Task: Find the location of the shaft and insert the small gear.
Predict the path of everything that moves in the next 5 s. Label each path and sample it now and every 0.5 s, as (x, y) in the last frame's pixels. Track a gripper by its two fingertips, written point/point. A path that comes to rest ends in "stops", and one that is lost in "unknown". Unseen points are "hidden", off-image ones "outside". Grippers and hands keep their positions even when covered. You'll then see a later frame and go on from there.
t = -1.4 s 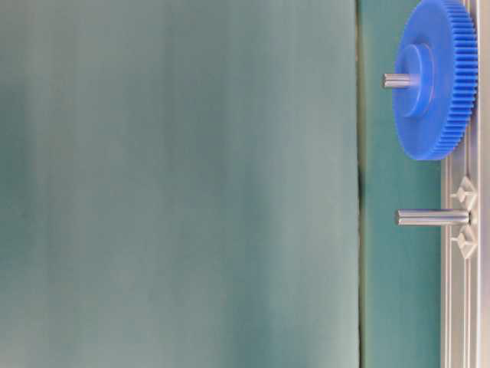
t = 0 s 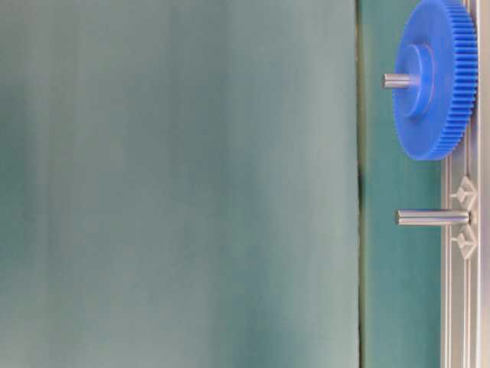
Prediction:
robot's left gripper: outside (310, 365)/(311, 366) (348, 315)/(350, 317) (409, 280)/(412, 281) (439, 274)/(443, 276) (477, 294)/(481, 296) (486, 289)/outside outside outside (488, 272)/outside outside

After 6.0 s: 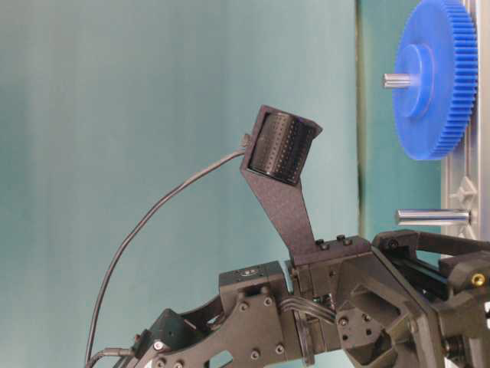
small blue gear: hidden hidden hidden hidden hidden (469, 255) (385, 231) (348, 219) (346, 217) (369, 213) (390, 211)
robot's left gripper: outside outside outside outside outside (419, 235)/(466, 254) (340, 219)/(370, 233) (312, 205)/(336, 216) (314, 207)/(338, 216) (339, 206)/(366, 217) (357, 201)/(387, 211)

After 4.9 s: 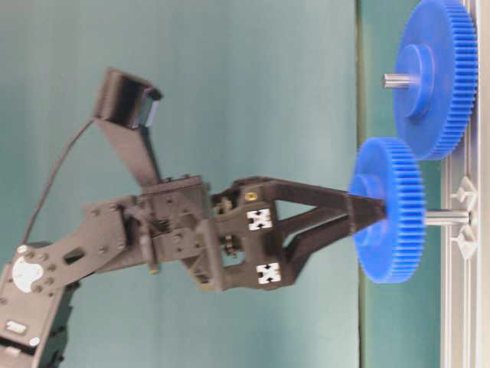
small blue gear: (390, 210) (392, 214) (394, 219) (394, 219) (395, 218) (396, 217) (396, 218) (396, 218) (412, 218) (433, 218) (433, 218)
robot's left gripper: (352, 200)/(381, 210) (365, 207)/(396, 217) (361, 224)/(391, 235) (357, 215)/(386, 225) (361, 210)/(390, 221) (361, 213)/(390, 223) (357, 209)/(388, 220) (354, 206)/(386, 216) (348, 204)/(379, 211) (342, 211)/(371, 218) (341, 211)/(371, 219)

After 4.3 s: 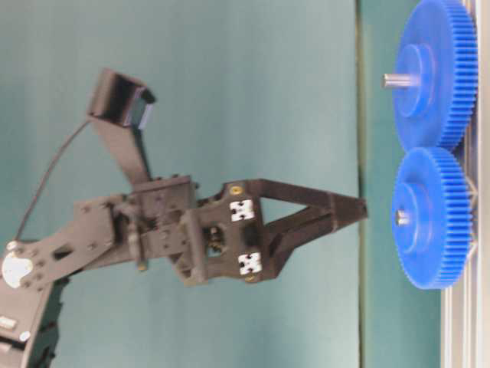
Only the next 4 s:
robot's left gripper: (335, 204)/(364, 210) (341, 211)/(371, 219) (330, 210)/(358, 217) (314, 214)/(343, 222) (291, 206)/(315, 213) (286, 206)/(309, 213) stops

